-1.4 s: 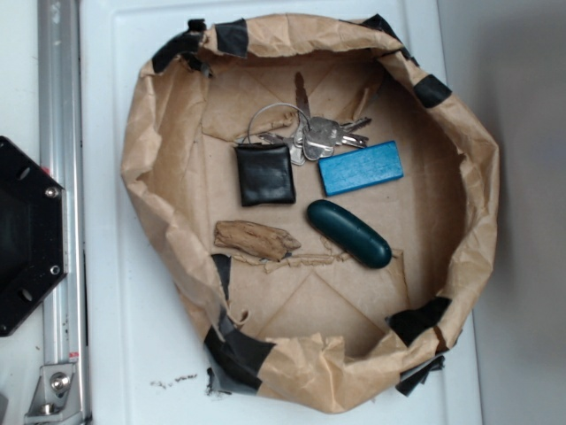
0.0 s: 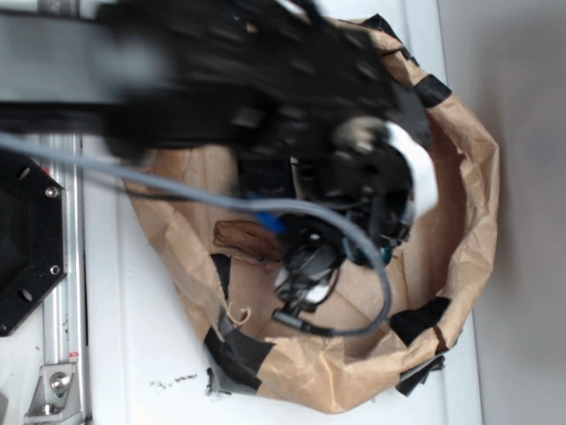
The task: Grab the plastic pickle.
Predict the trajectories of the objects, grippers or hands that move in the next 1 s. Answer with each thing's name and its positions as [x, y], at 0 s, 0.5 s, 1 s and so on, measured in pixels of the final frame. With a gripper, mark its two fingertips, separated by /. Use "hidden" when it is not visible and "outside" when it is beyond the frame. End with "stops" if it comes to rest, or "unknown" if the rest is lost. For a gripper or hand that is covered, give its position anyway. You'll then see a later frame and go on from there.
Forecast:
black robot gripper: [371, 193]/[331, 244] [370, 208]/[340, 256] [370, 200]/[345, 250]

